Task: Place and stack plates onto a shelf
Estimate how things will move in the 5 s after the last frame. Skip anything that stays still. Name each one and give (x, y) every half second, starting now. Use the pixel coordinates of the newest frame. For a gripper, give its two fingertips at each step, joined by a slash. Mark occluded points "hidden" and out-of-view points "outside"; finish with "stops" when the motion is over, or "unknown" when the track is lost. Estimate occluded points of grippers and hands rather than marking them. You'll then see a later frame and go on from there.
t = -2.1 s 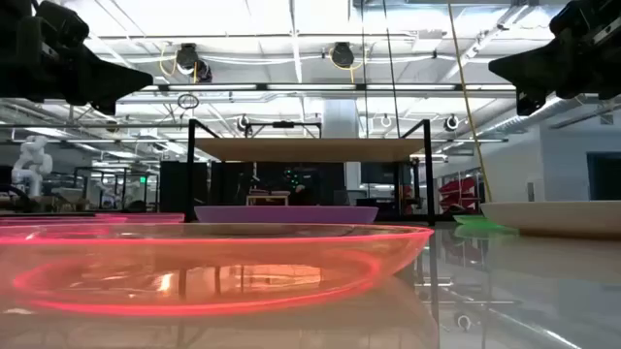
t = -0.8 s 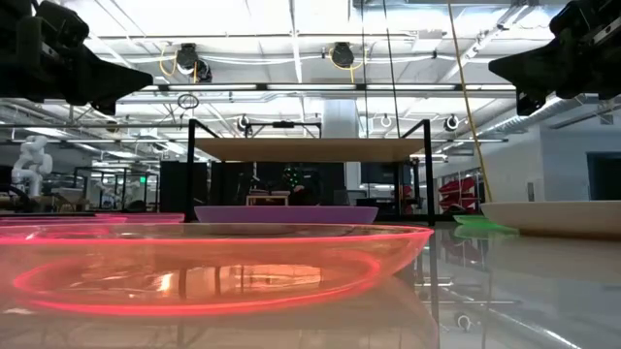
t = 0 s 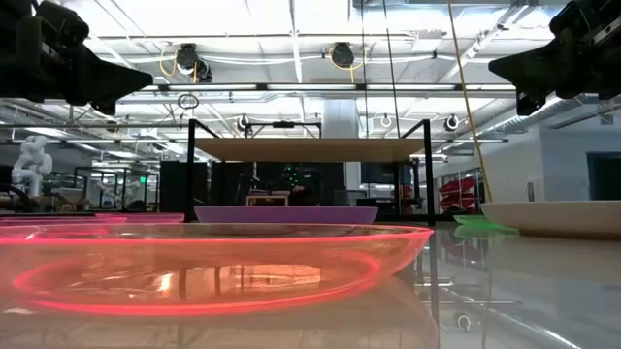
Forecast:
robot's right gripper: (488, 72)/(487, 72) (488, 72)/(487, 72) (487, 60)/(487, 61) (491, 27)/(491, 27) (494, 15)/(494, 15) outside (411, 32)/(411, 32) (422, 73)/(421, 74) (517, 135)/(502, 145) (543, 184)/(530, 192) (536, 195)/(525, 201)

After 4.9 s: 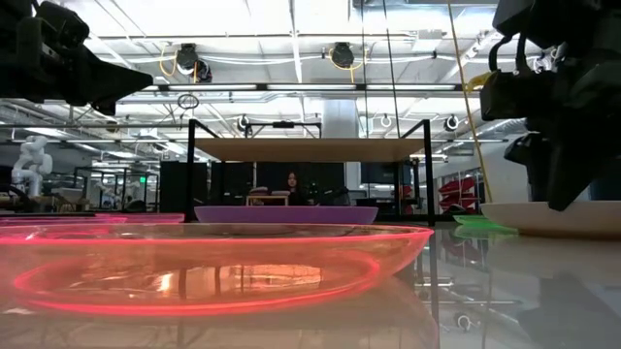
beige plate: (569, 218) (572, 219) (528, 214) (460, 148) (483, 177) (505, 206) (516, 217) (518, 217) (538, 148) (448, 40) (388, 67)
translucent orange plate: (199, 267) (199, 267) (199, 267) (199, 267) (179, 271) (158, 276) (150, 278) stops
robot's right gripper: (541, 194)/(529, 202) (530, 200)/(526, 204) (532, 186)/(532, 186) outside (490, 51)/(489, 51) (618, 159)/(558, 166) (527, 168)/(512, 180) (531, 199)/(522, 216) (499, 195)/(499, 196) (411, 92)/(411, 92) (356, 34)/(356, 34)

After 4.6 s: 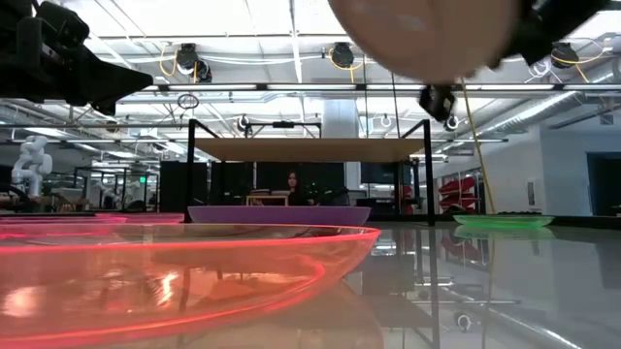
beige plate: (424, 17) (379, 79) (345, 128) (357, 125) (359, 130) (353, 133) stops
robot's left gripper: (152, 81)/(151, 80) (152, 81)/(151, 80) (152, 81)/(151, 80) (152, 81)/(151, 80) (152, 81)/(151, 80) (152, 81)/(151, 80) (152, 81)/(151, 80) (152, 60)/(151, 59) (149, 7)/(148, 5) (253, 53)/(252, 52) (255, 163)/(253, 162)
robot's right gripper: (390, 67)/(390, 67) (354, 48)/(354, 48) (373, 143)/(373, 143) (389, 128)/(389, 129) (391, 140)/(394, 142) (386, 113)/(390, 117) outside outside outside/(431, 3) outside/(432, 6) outside/(433, 8)

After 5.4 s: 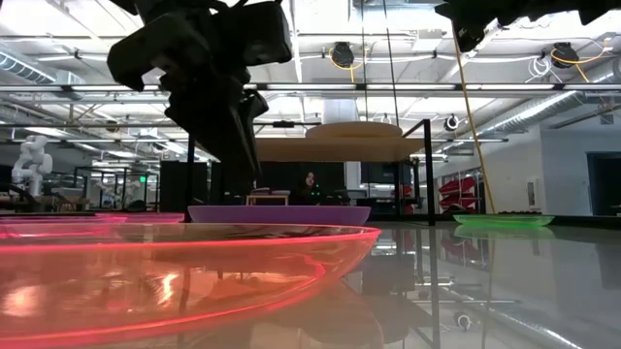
purple plate: (279, 215) (279, 215) (282, 215) (321, 115) (345, 74) (351, 86) (351, 106) (352, 127) stops
robot's left gripper: (256, 181)/(250, 181) (252, 214)/(241, 218) (257, 219)/(254, 222) (304, 98)/(304, 99) (346, 65)/(346, 65) (354, 96)/(354, 96) (350, 101)/(351, 102) (343, 4)/(345, 1) outside outside outside
robot's right gripper: outside/(433, 8) outside/(433, 8) outside/(432, 10) outside outside outside outside (453, 4)/(443, 17) (597, 107)/(571, 123) outside outside

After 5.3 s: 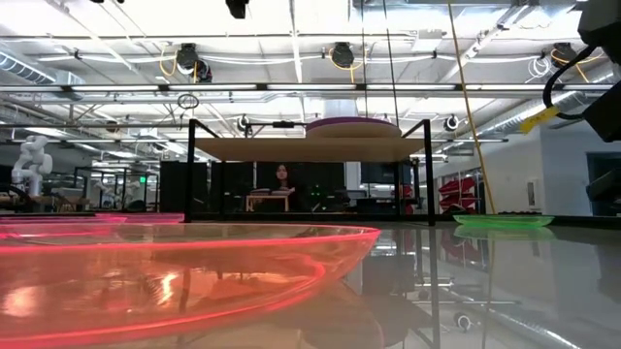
red plate: hidden (577, 70) (420, 28) (349, 70) (350, 110) (352, 120) stops
robot's left gripper: outside outside outside outside outside outside (292, 15)/(294, 1) (163, 89)/(159, 79) outside outside outside
robot's right gripper: outside (578, 150)/(578, 150) (391, 37)/(391, 37) (367, 71)/(367, 71) (376, 115)/(377, 116) (376, 97)/(381, 101) outside outside outside stops

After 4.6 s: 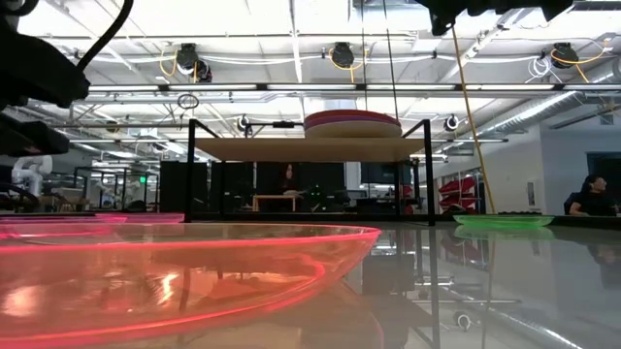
magenta plate: hidden hidden (55, 42) (224, 28) (338, 41) (358, 86) (353, 118) stops
robot's left gripper: outside outside (103, 60)/(102, 58) outside (307, 51)/(308, 50) (325, 90)/(326, 89) (316, 98)/(322, 94) (302, 45)/(309, 39) outside (287, 24)/(291, 12) (293, 24)/(297, 11)
robot's right gripper: outside outside outside outside outside outside outside outside/(436, 1) (484, 95)/(481, 100) (487, 148)/(485, 149) (481, 189)/(483, 187)

